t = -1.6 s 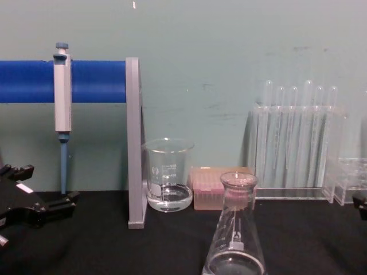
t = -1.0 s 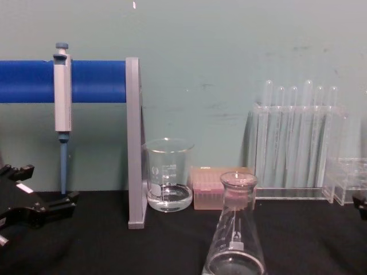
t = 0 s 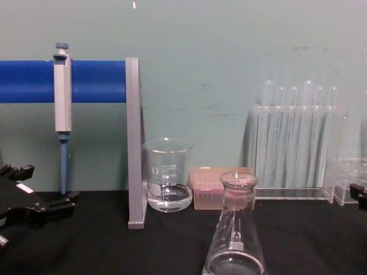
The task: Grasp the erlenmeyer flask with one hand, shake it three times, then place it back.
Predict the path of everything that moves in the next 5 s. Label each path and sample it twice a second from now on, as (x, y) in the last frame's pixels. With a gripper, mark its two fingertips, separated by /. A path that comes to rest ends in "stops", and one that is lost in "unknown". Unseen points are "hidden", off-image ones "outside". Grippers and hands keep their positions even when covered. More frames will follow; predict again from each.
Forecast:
robot's right gripper: (354, 188)/outside (329, 201)/(366, 181) (290, 214)/(323, 191) (268, 217)/(299, 193) (247, 214)/(280, 191) (226, 210)/(260, 187) (217, 209)/(251, 185) (210, 209)/(244, 185) (209, 209)/(243, 185) (210, 208)/(243, 184) (215, 203)/(236, 188)

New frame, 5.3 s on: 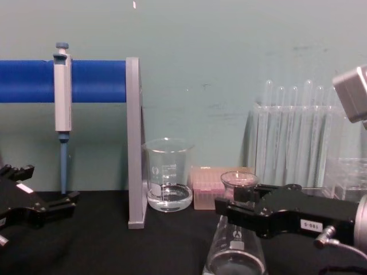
glass erlenmeyer flask: (236, 238) (245, 214) (267, 178) (279, 162) (274, 165) (262, 171) (245, 180) (229, 188) (235, 186) (267, 174) (290, 171)
robot's right gripper: (218, 201)/(234, 190) (230, 171)/(247, 162) (256, 127)/(274, 121) (267, 116)/(286, 109) (270, 120)/(288, 114) (257, 125)/(275, 118) (230, 132)/(247, 124) (212, 139)/(229, 130) (216, 138)/(234, 130) (258, 129)/(275, 122) (286, 126)/(305, 120)

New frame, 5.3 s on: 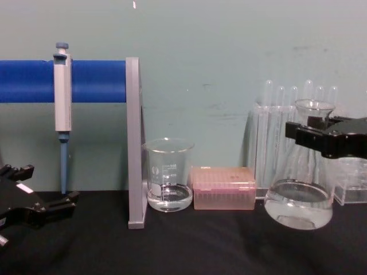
glass erlenmeyer flask: (304, 169) (286, 174) (256, 184) (235, 196) (222, 204) (227, 200) (256, 183) (286, 171) (303, 167) (306, 167) (290, 172)
robot's right gripper: (291, 126)/(309, 120) (274, 130)/(292, 123) (242, 139)/(259, 131) (218, 147)/(234, 137) (200, 156)/(216, 144) (205, 151)/(220, 140) (240, 137)/(256, 128) (275, 126)/(293, 119) (290, 125)/(309, 118) (295, 124)/(314, 118) (279, 128)/(297, 121)

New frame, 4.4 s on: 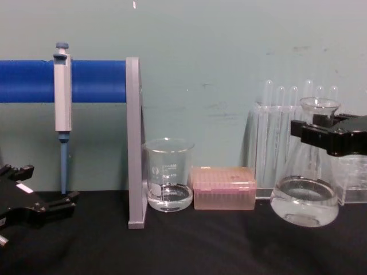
glass erlenmeyer flask: (310, 166) (294, 171) (278, 175) (261, 180) (259, 185) (257, 190) (255, 200) (256, 213) (256, 223) (256, 232) (255, 237)
robot's right gripper: (296, 125)/(315, 118) (284, 127)/(302, 120) (259, 131)/(277, 124) (246, 135)/(263, 126) (242, 142)/(258, 132) (240, 146)/(256, 136) (238, 152)/(254, 143) (237, 170)/(253, 160) (237, 182)/(253, 171) (237, 192)/(252, 180) (236, 199)/(251, 187)

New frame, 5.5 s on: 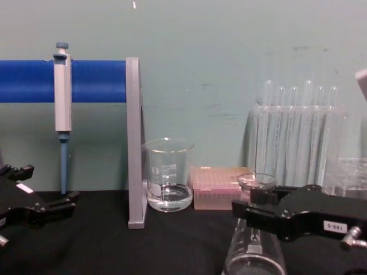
robot's right gripper: (236, 203)/(251, 192) (236, 206)/(251, 194) (236, 208)/(252, 195) (228, 214)/(260, 190) (228, 214)/(260, 189) (245, 217)/(277, 190) (272, 217)/(299, 187) (290, 208)/(316, 178) (309, 179)/(340, 156) (316, 168)/(355, 152) (315, 170)/(354, 154)

